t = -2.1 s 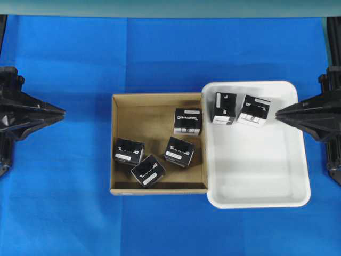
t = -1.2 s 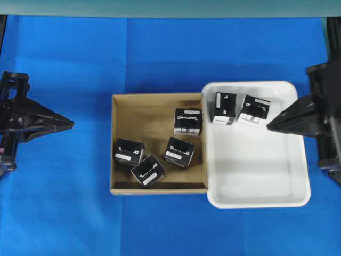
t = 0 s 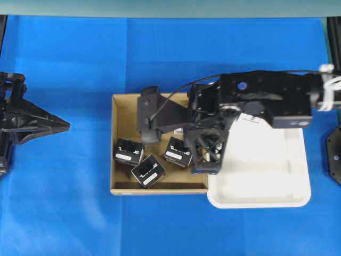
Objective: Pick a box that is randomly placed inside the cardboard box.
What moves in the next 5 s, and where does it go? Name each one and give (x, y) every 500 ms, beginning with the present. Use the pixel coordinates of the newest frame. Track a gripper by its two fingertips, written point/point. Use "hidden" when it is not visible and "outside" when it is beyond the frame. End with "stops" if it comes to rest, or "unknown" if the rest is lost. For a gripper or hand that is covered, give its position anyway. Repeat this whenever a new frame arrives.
black Dynamixel box: (179, 152) (179, 152) hidden (179, 152) (179, 152) (179, 152) (181, 150) (181, 138) (224, 133) (234, 136) (237, 142)
robot's left gripper: (69, 125)/(69, 125) (68, 126)/(68, 126) (67, 126)/(67, 126) (60, 129)/(60, 129) (52, 128)/(52, 128) stops
robot's right gripper: (190, 144)/(190, 142) (177, 150)/(183, 130) (169, 154)/(185, 122) (162, 159)/(177, 127) (168, 162)/(182, 131) (171, 166)/(184, 136) (173, 161)/(181, 142) (167, 149)/(176, 128) (219, 137)/(225, 114) (242, 147)/(242, 125) (235, 153)/(234, 132)

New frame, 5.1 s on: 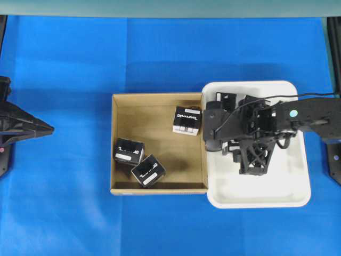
black Dynamixel box: (237, 143) (230, 144) stops
robot's left gripper: (53, 129)/(53, 129) (53, 130)/(53, 130) (53, 131)/(53, 131) (53, 131)/(53, 131) (53, 131)/(53, 131) (50, 130)/(50, 130) (40, 121)/(40, 121) (37, 118)/(37, 118) (38, 122)/(38, 122) (41, 121)/(41, 121) (42, 118)/(42, 118)
robot's right gripper: (234, 154)/(233, 133) (226, 156)/(225, 135) (222, 157)/(221, 131) (221, 159)/(220, 125) (208, 145)/(212, 106) (211, 141)/(213, 96) (268, 135)/(265, 86) (307, 137)/(302, 88) (303, 142)/(300, 94) (306, 140)/(303, 91) (307, 138)/(303, 88)

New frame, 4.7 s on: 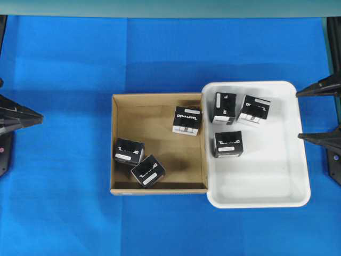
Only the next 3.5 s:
robot's left gripper: (40, 117)/(40, 117) (40, 117)/(40, 117) (40, 116)/(40, 116) (38, 114)/(38, 114) (36, 113)/(36, 113) (36, 113)/(36, 113) (35, 113)/(35, 113) (32, 113)/(32, 113)
robot's right gripper: (304, 140)/(301, 91) (305, 139)/(302, 90) (305, 138)/(302, 90) (314, 137)/(311, 89) (313, 144)/(311, 99) (319, 139)/(316, 92) (322, 138)/(318, 91) (328, 137)/(324, 89)

